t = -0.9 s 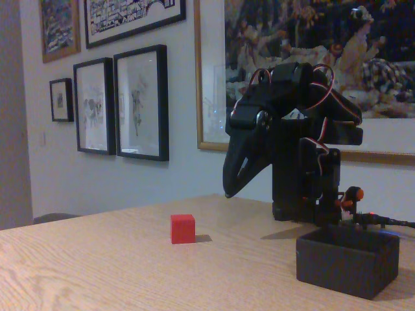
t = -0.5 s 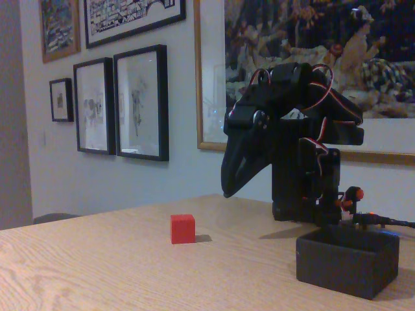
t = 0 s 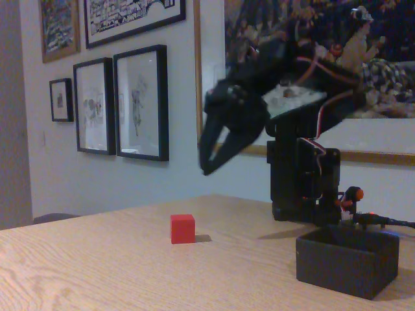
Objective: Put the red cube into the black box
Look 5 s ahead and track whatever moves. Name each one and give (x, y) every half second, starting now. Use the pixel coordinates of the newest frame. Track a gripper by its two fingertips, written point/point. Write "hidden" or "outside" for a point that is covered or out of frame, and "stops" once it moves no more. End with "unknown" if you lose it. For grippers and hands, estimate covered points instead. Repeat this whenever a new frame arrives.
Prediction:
red cube: (183, 229) (183, 229) (183, 229) (183, 229) (183, 229) (183, 229) (185, 229) (189, 218) (238, 163) (313, 160) (356, 168)
black robot gripper: (204, 172)/(206, 174) (161, 183)/(189, 193) (153, 170)/(195, 191) (149, 171)/(200, 196) (146, 195)/(202, 217) (150, 215)/(201, 230) (169, 231)/(203, 235) (172, 224)/(199, 227) (234, 168)/(243, 172) (324, 167)/(305, 168) (375, 179)/(341, 175)

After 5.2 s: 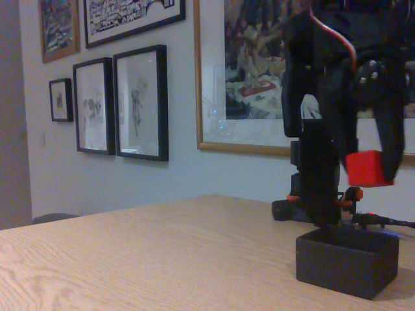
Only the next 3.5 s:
red cube: (369, 169) (364, 194) (362, 216) (365, 232) (368, 248) (370, 258) stops
black robot gripper: (389, 181)/(352, 176) (383, 208)/(347, 200) (371, 223)/(340, 216) (350, 222)/(329, 217) (328, 220)/(318, 218) (301, 218)/(298, 217) (265, 213)/(265, 213) (229, 209)/(231, 210)

